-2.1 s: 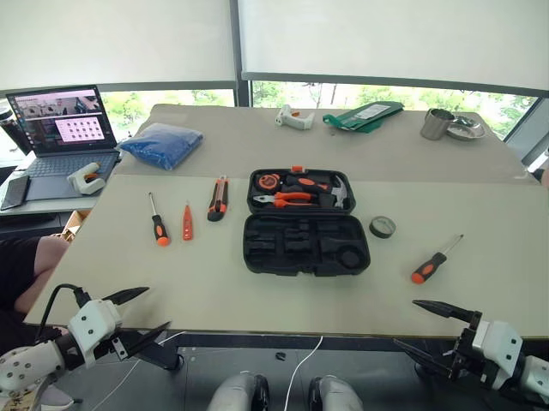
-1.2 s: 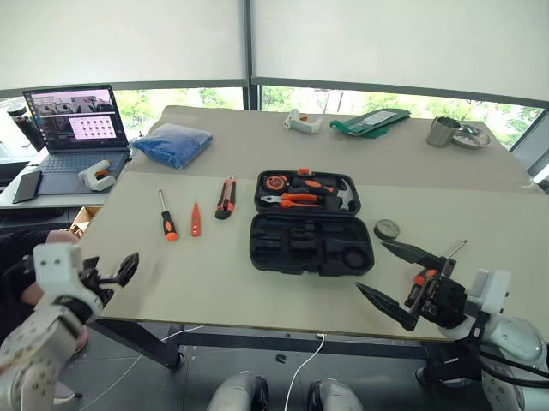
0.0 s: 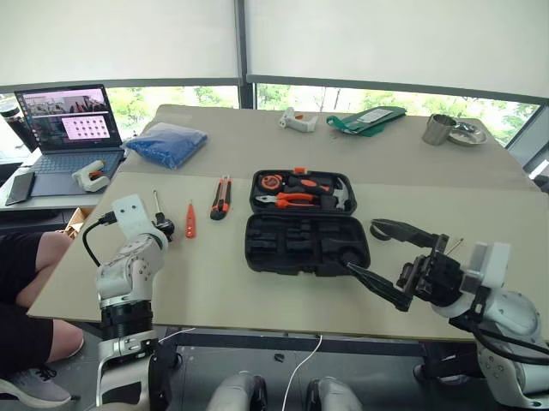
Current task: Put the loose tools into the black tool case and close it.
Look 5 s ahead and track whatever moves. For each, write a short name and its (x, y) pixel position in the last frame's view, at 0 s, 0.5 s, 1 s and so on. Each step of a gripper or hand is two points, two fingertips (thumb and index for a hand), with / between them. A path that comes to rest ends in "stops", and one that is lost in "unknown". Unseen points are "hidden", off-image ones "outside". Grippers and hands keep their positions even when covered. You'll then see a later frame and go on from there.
slim black and orange screwdriver: (161, 221) (154, 215) (296, 215) (292, 223) (288, 222) (292, 222) (292, 224) (291, 224) (290, 225) stops
left gripper: (158, 222)/(169, 223) (149, 220)/(160, 219) (290, 212)/(292, 219) (286, 219)/(286, 227) (286, 216)/(285, 225) (301, 214)/(299, 223) (305, 219)/(303, 224) (301, 225)/(299, 237) (246, 232)/(249, 273) (256, 235)/(259, 279) (265, 236)/(268, 283)
right gripper: (371, 221)/(345, 263) (369, 213)/(345, 255) (419, 218)/(390, 252) (424, 238)/(394, 268) (425, 241)/(396, 269) (436, 231)/(407, 252) (437, 241)/(407, 261) (465, 272)/(426, 282) (521, 346)/(476, 339) (466, 298)/(433, 296) (421, 263)/(407, 266)

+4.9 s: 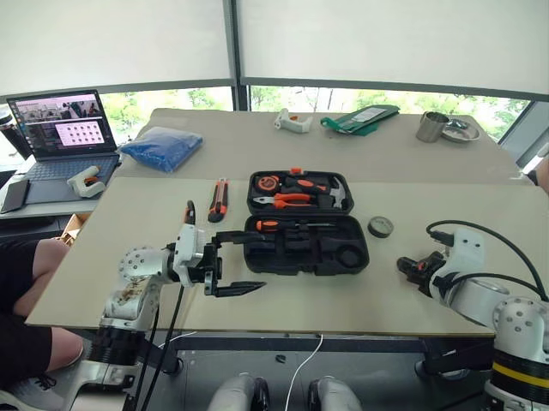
slim black and orange screwdriver: (287, 226) (283, 226) (280, 226) (285, 224) (283, 224) (281, 224) (279, 225) (277, 226) (274, 227) (278, 226) (283, 224)
thick black and orange screwdriver: (431, 263) (382, 243) (324, 216) (314, 234) (317, 231) (321, 228) (318, 229) (315, 230) (312, 231) (315, 232) (319, 232)
orange voltage tester pen: (188, 223) (185, 223) (181, 224) (185, 223) (184, 223) (182, 223) (180, 224) (177, 226) (175, 227) (180, 225) (185, 223)
orange and black utility knife: (219, 200) (215, 201) (211, 201) (216, 199) (214, 199) (212, 199) (210, 200) (207, 202) (205, 203) (210, 201) (215, 199)
black tool case: (305, 224) (301, 224) (298, 224) (303, 223) (301, 223) (299, 223) (297, 223) (295, 224) (293, 224) (296, 224) (301, 223)
black smartphone: (15, 195) (11, 198) (6, 200) (9, 196) (7, 197) (5, 198) (4, 200) (4, 202) (3, 205) (7, 200) (12, 195)
left gripper: (265, 236)/(267, 283) (251, 229)/(260, 272) (234, 221)/(250, 259) (228, 232)/(243, 269) (229, 230)/(244, 268) (230, 229)/(245, 266) (229, 229)/(244, 266) (227, 231)/(243, 267) (226, 233)/(242, 269) (167, 255)/(191, 278) (93, 282)/(127, 289)
right gripper: (422, 259)/(399, 261) (383, 239)/(375, 247) (335, 210)/(336, 223) (329, 227)/(330, 238) (332, 224)/(332, 236) (334, 222)/(335, 234) (325, 224)/(326, 234) (316, 225)/(317, 234) (306, 226)/(307, 233) (339, 230)/(332, 251) (379, 233)/(363, 271)

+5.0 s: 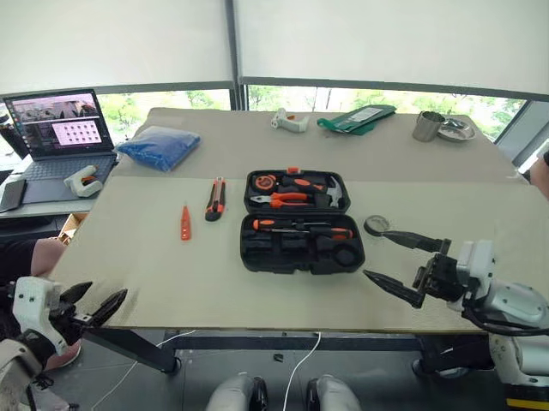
slim black and orange screwdriver: (283, 224) (286, 224) (292, 223) (292, 223) (290, 223) (292, 223) stops
thick black and orange screwdriver: (319, 232) (323, 233) (329, 233) stops
orange voltage tester pen: (185, 223) (187, 222) (194, 218) (186, 214) (224, 221) (290, 234) (290, 235) stops
orange and black utility knife: (215, 199) (218, 198) (225, 196) (225, 196) (223, 195) (224, 194) stops
black tape roll: (377, 225) (382, 227) (387, 228) stops
black tool case: (301, 223) (305, 223) (309, 223) (310, 223) (309, 223) (310, 223) stops
black smartphone: (12, 195) (13, 190) (23, 186) (22, 185) (16, 185) (15, 184) (15, 183) (19, 182) stops
left gripper: (93, 282)/(127, 289) (173, 226)/(190, 222) (186, 218)/(207, 218) (182, 213)/(193, 216) (219, 217)/(225, 225) (284, 229)/(282, 239) (284, 230)/(282, 241) (287, 230)/(286, 242) (292, 229)/(289, 235) (295, 229)/(292, 236) (296, 232)/(293, 239)
right gripper: (379, 233)/(363, 271) (360, 211)/(344, 254) (360, 201)/(342, 245) (372, 200)/(353, 243) (387, 213)/(367, 254) (391, 231)/(374, 272) (391, 235)/(373, 276) (385, 232)/(367, 273) (378, 232)/(359, 271) stops

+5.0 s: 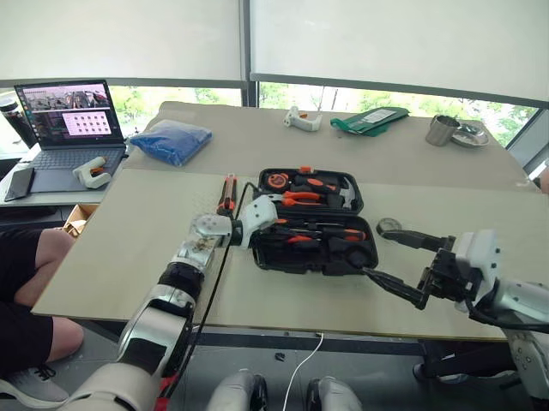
orange and black utility knife: (227, 196) (223, 197) (232, 195) (224, 195) (227, 194) (228, 194) (264, 224) (293, 250) (301, 247) (306, 254) (307, 256)
black smartphone: (20, 184) (14, 188) (33, 183) (17, 185) (21, 182) (22, 182) (20, 184) (19, 184) (21, 182) stops
left gripper: (296, 232)/(293, 239) (188, 229)/(206, 241) (166, 221)/(198, 225) (219, 187)/(244, 186) (220, 199)/(242, 200) (223, 199)/(237, 199) (257, 221)/(261, 234) (284, 244)/(281, 262) (289, 243)/(286, 257) (294, 243)/(292, 256) (304, 222)/(300, 229)
right gripper: (381, 234)/(361, 269) (417, 223)/(387, 255) (403, 223)/(375, 258) (383, 207)/(358, 245) (383, 204)/(356, 242) (382, 202)/(355, 242) (395, 216)/(370, 256) (405, 231)/(380, 270) (413, 239)/(388, 278) (413, 233)/(388, 273) (413, 227)/(386, 267)

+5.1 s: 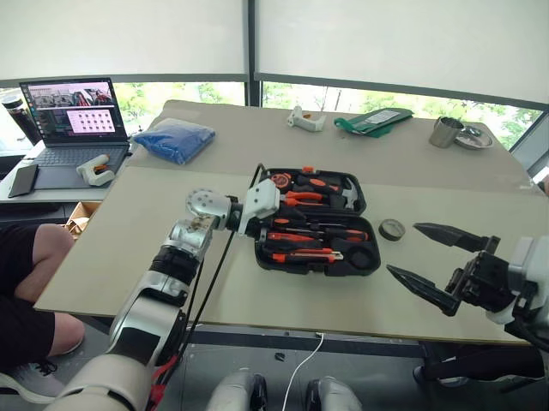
slim black and orange screwdriver: (298, 223) (298, 223) (298, 224) (297, 226) (295, 226) (296, 227) (295, 226) (291, 225) (288, 224) (284, 224) (283, 224)
thick black and orange screwdriver: (335, 234) (335, 234) (334, 235) (333, 236) (332, 236) (333, 236) (332, 235) (329, 234) (325, 233) (321, 232) (320, 232)
orange voltage tester pen: (289, 237) (289, 237) (289, 238) (288, 240) (287, 241) (287, 241) (286, 240) (282, 239) (279, 239) (275, 239) (274, 239)
orange and black utility knife: (307, 256) (308, 257) (307, 259) (306, 260) (305, 260) (305, 260) (303, 259) (299, 258) (296, 257) (293, 257) (292, 256)
black tape roll: (392, 229) (392, 229) (391, 230) (391, 231) (390, 230) (392, 230) (389, 228) (386, 227) (382, 225) (378, 225) (385, 225)
black tool case: (316, 223) (316, 223) (315, 225) (314, 226) (313, 227) (315, 227) (313, 226) (309, 225) (306, 224) (302, 223) (301, 223)
black smartphone: (23, 181) (23, 181) (27, 184) (26, 189) (24, 191) (24, 189) (25, 190) (18, 191) (12, 194) (7, 196) (6, 197)
left gripper: (306, 218)/(302, 223) (321, 244)/(315, 252) (310, 250)/(306, 255) (308, 255)/(305, 260) (299, 250)/(298, 258) (266, 209)/(272, 231) (226, 220)/(237, 253) (243, 218)/(256, 253) (249, 219)/(262, 254) (254, 218)/(265, 253) (257, 222)/(267, 261)
right gripper: (413, 225)/(386, 265) (407, 226)/(380, 265) (407, 234)/(380, 271) (411, 238)/(384, 274) (424, 242)/(395, 275) (465, 256)/(426, 274) (472, 272)/(435, 288) (413, 228)/(393, 254) (385, 219)/(368, 244) (375, 221)/(363, 239) (383, 223)/(378, 230)

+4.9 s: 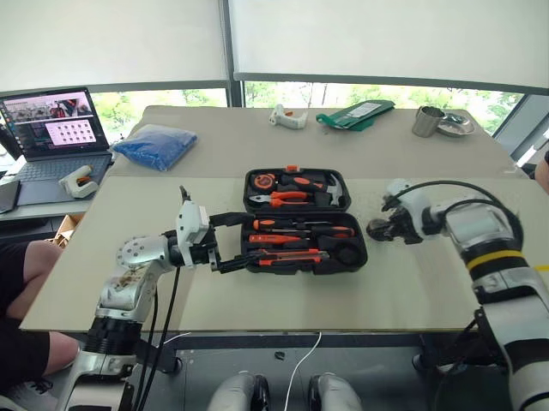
slim black and orange screwdriver: (284, 224) (283, 224) (287, 224) (287, 224) (287, 224) (285, 224) (292, 237) (293, 255) stops
thick black and orange screwdriver: (321, 232) (321, 231) (324, 232) (324, 232) (325, 232) (323, 232) (330, 247) (335, 267) stops
orange voltage tester pen: (275, 239) (275, 239) (278, 238) (279, 238) (279, 238) (276, 239) (282, 253) (283, 273) stops
orange and black utility knife: (293, 257) (293, 256) (295, 256) (296, 256) (297, 256) (294, 256) (299, 273) (300, 295) stops
black tape roll: (378, 229) (380, 231) (359, 247) (354, 253) (353, 253) (351, 253) (360, 272) (366, 297) stops
black tool case: (302, 223) (301, 223) (305, 223) (305, 223) (306, 223) (303, 223) (310, 236) (313, 256) stops
black smartphone: (7, 196) (8, 196) (13, 194) (14, 192) (10, 182) (4, 170) hidden hidden hidden hidden hidden
left gripper: (255, 218)/(266, 253) (260, 230)/(267, 273) (259, 237)/(267, 279) (256, 231)/(262, 270) (227, 212)/(233, 221) (251, 212)/(253, 216) (256, 223)/(256, 228) (250, 244)/(250, 248) (251, 233)/(252, 238) (253, 223)/(254, 228) (255, 214)/(255, 219)
right gripper: (376, 225)/(371, 232) (380, 230)/(374, 237) (361, 246)/(355, 253) (349, 246)/(346, 255) (364, 218)/(361, 221) (345, 211)/(343, 215) (358, 222)/(356, 226) (371, 246)/(368, 249) (367, 236)/(364, 241) (363, 226)/(359, 233) (359, 218)/(355, 227)
person's hand: outside outside (3, 192)/(8, 196) (9, 188)/(18, 196) (9, 183)/(16, 190) (3, 179)/(9, 181) outside outside outside outside outside

